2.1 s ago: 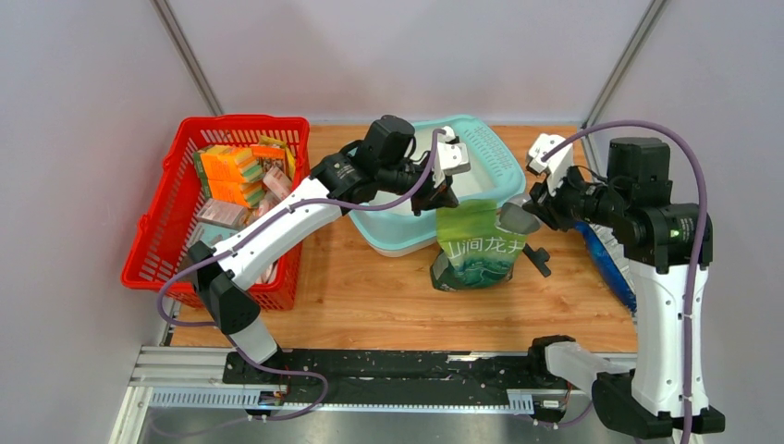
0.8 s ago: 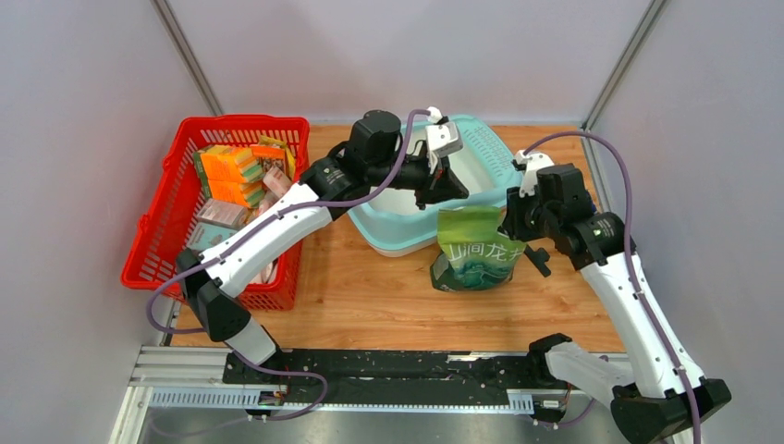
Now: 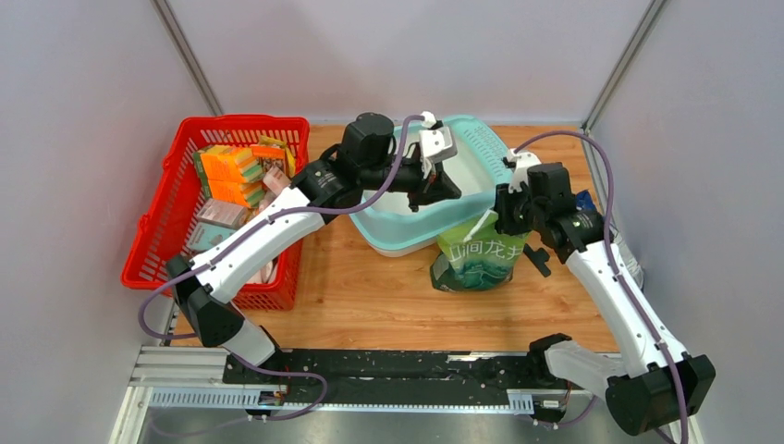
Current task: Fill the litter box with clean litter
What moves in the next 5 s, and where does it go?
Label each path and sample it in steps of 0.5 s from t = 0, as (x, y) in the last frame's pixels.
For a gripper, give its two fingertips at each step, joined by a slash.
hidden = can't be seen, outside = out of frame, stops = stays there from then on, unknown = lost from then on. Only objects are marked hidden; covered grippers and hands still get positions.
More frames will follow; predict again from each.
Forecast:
green litter bag: (478, 251) (468, 259) (467, 259) (463, 257) (457, 258) (455, 258) (454, 259) (453, 259) (452, 258) (445, 255) (441, 252)
metal scoop: hidden hidden (503, 233) (503, 228) (499, 229) (499, 229) (501, 228) (504, 225) (504, 224) (498, 218) (493, 207)
robot's left gripper: (461, 195)/(461, 195) (453, 220)/(451, 245) (463, 235)/(463, 238) (450, 231)/(450, 231) (439, 228)/(439, 228) (437, 228)/(437, 228) (436, 227)/(436, 227) (434, 225)/(434, 225) (433, 224)/(433, 224) (421, 218)/(421, 218) (417, 211)/(417, 211)
robot's right gripper: (489, 221)/(496, 220) (482, 231)/(487, 232) (498, 219)/(503, 222) (512, 213)/(515, 216) (509, 213)/(511, 217) (513, 208)/(515, 212) (518, 204)/(521, 207) (522, 205)/(525, 208) (527, 203)/(530, 206) (526, 193)/(528, 197) (516, 184)/(517, 189)

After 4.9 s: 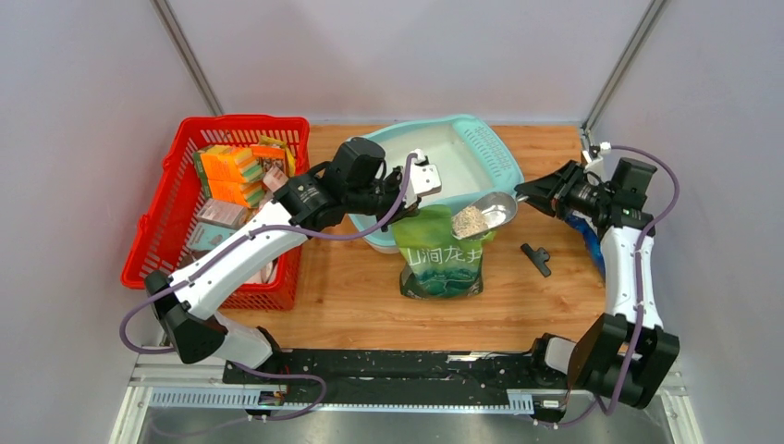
metal scoop: (492, 212) (495, 194) (473, 144) (467, 135) (470, 135) (481, 199) (481, 207) hidden hidden hidden hidden
robot's right gripper: (516, 187)/(517, 191) (516, 169)/(516, 174) (491, 118)/(493, 122) (466, 110)/(471, 109) (476, 93)/(482, 89) (481, 169)/(486, 164) (471, 191)/(475, 185) (474, 193)/(481, 191) (457, 220)/(464, 217) (452, 221)/(459, 220) (447, 223)/(454, 223)

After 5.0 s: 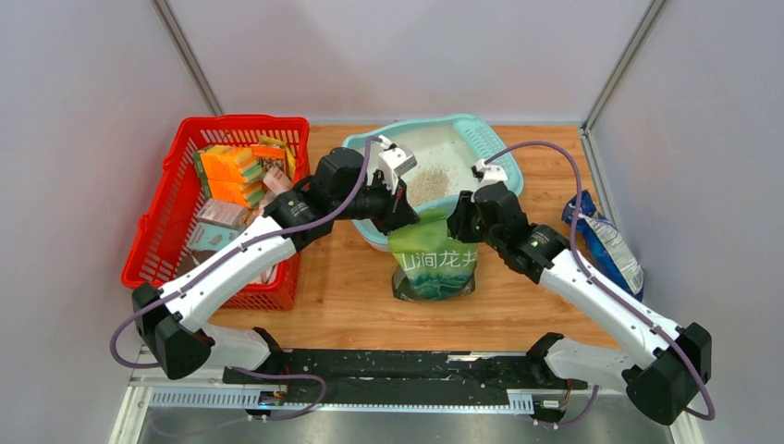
green litter bag: (434, 255) (433, 261) (432, 261) (430, 262) (421, 263) (417, 264) (415, 265) (416, 266) (418, 266) (430, 267) (434, 275)
metal scoop: hidden hidden hidden hidden (442, 242) (447, 238) (449, 234) (452, 228) (454, 223) (468, 220) (478, 222)
robot's left gripper: (419, 217)/(419, 217) (416, 228)/(416, 228) (415, 228)/(415, 228) (415, 229)/(415, 229) (413, 227)/(413, 227) (406, 228)/(406, 228) (399, 232)/(399, 232) (394, 235)/(394, 235) (394, 232)/(394, 232) (395, 231)/(395, 231) (402, 210)/(403, 214)
robot's right gripper: (447, 223)/(454, 223) (451, 238)/(456, 233) (449, 231)/(455, 227) (445, 229)/(451, 226) (431, 233)/(436, 233) (448, 216)/(452, 218) (450, 207)/(454, 208) (450, 197)/(453, 198) (457, 193)/(459, 195) (468, 187)/(470, 186) (471, 178)/(475, 175)

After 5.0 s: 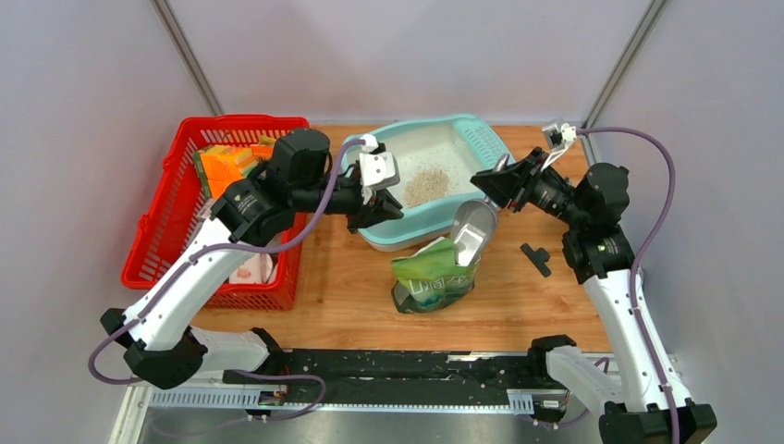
metal scoop: (478, 222) (479, 226) (483, 222) (474, 227) (472, 231) (474, 232) (478, 232) (472, 238) (461, 243) hidden hidden
robot's left gripper: (403, 210)/(403, 214) (423, 201)/(425, 219) (471, 209)/(473, 218) (475, 209)/(475, 209) (473, 215)/(473, 215) (473, 215)/(473, 215) (446, 195)/(450, 227) (423, 233)/(421, 263) (422, 258)/(422, 258) stops
robot's right gripper: (471, 178)/(475, 175) (473, 184)/(476, 182) (478, 182)/(481, 178) (484, 195)/(506, 175) (485, 219)/(498, 211) (488, 215)/(493, 212) (492, 217)/(497, 213) (476, 226)/(482, 221) (463, 244)/(469, 238) (449, 245)/(455, 241) (449, 243)/(455, 242)

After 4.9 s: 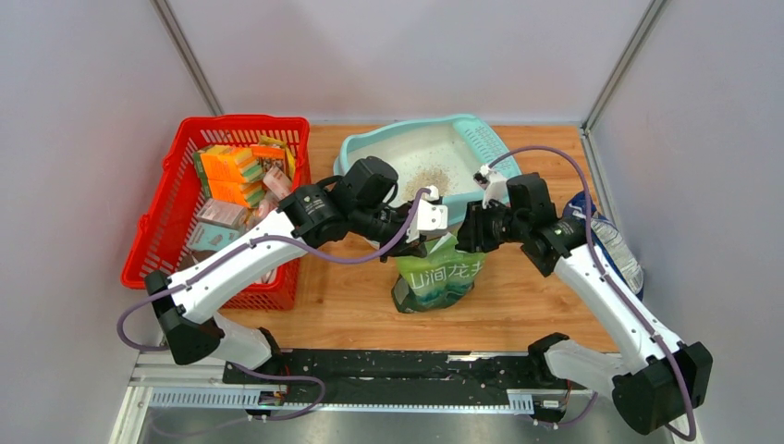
metal scoop: hidden (467, 232) (474, 233) (482, 235) (485, 234) (486, 229) (488, 226) (491, 226) (494, 226) stops
robot's left gripper: (426, 256)/(426, 256) (422, 253)/(422, 253) (417, 251)/(417, 251) (416, 247)/(416, 247) (417, 244)/(417, 244) stops
robot's right gripper: (449, 244)/(454, 242) (464, 222)/(467, 223) (481, 216)/(484, 218) (492, 219)/(495, 222) (493, 218)/(497, 220) (495, 213)/(499, 214) (506, 203)/(511, 206) (514, 203)/(517, 207) (517, 204)/(520, 207) (522, 199)/(524, 202) (524, 200)/(526, 204)

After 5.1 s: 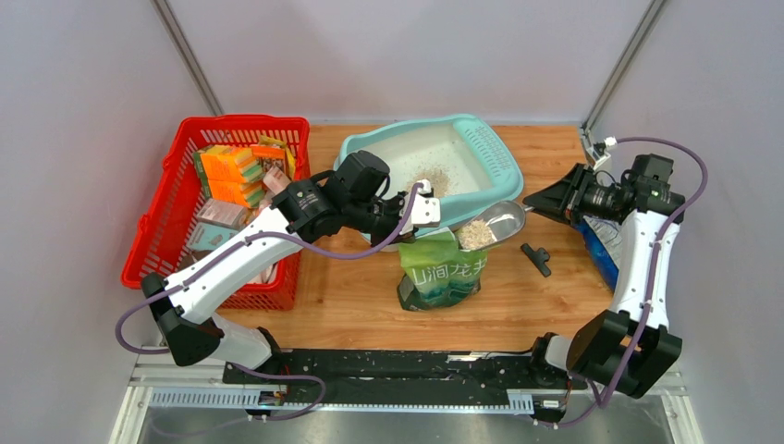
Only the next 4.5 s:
metal scoop: (499, 223) (498, 223) (498, 222) (502, 201) (476, 148) (452, 128) (482, 147) (494, 215) (486, 215) (479, 225)
robot's right gripper: (525, 200)/(527, 204) (525, 199)/(527, 203) (526, 199)/(526, 203) (528, 179)/(528, 184) (494, 125)/(497, 127) (443, 111)/(448, 107) (493, 103)/(500, 98) (489, 202)/(493, 195) (487, 187)/(490, 180) (474, 209)/(476, 201)

